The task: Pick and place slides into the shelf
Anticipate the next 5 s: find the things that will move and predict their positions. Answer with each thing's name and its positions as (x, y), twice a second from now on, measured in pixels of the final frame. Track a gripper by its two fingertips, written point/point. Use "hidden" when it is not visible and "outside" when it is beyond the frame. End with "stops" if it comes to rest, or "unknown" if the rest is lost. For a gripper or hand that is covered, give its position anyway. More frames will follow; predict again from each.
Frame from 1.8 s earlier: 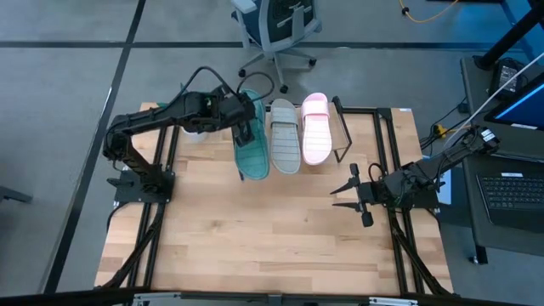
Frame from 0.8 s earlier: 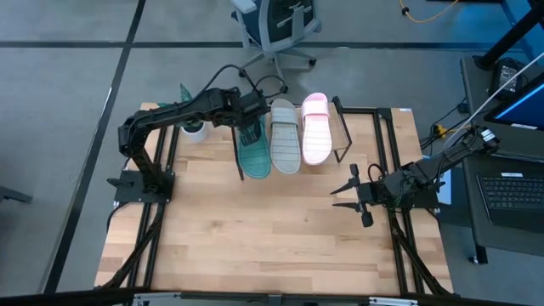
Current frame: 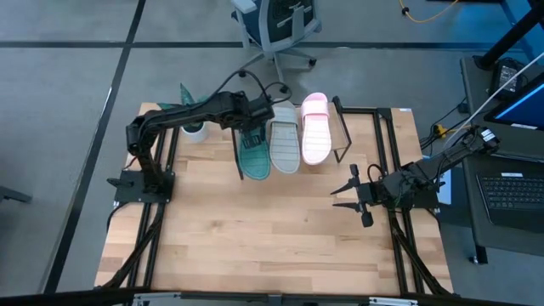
robot's left gripper: (249, 122)/(249, 122) (249, 122)/(250, 124) (248, 120)/(249, 122) (249, 121)/(251, 126) (251, 125)/(253, 134) (249, 124)/(251, 132) (249, 124)/(250, 132) (247, 119)/(248, 127) (250, 123)/(250, 132) (252, 117)/(253, 127) (249, 141)/(249, 151)

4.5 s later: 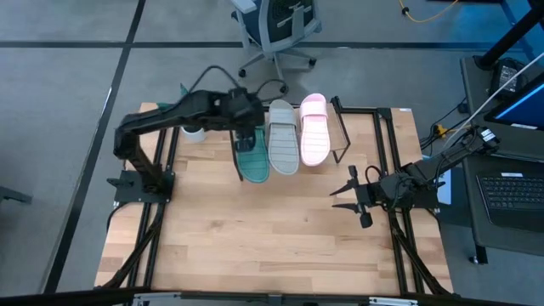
robot's left gripper: (252, 116)/(253, 126) (249, 138)/(249, 149) (228, 142)/(230, 152) (220, 154)/(221, 163) stops
robot's right gripper: (332, 206)/(330, 196) (333, 209)/(330, 199) (354, 201)/(350, 190) (349, 208)/(344, 198) (347, 213)/(343, 203) (349, 212)/(344, 203) (348, 211)/(344, 201) (344, 206)/(341, 197) (348, 198)/(345, 188) stops

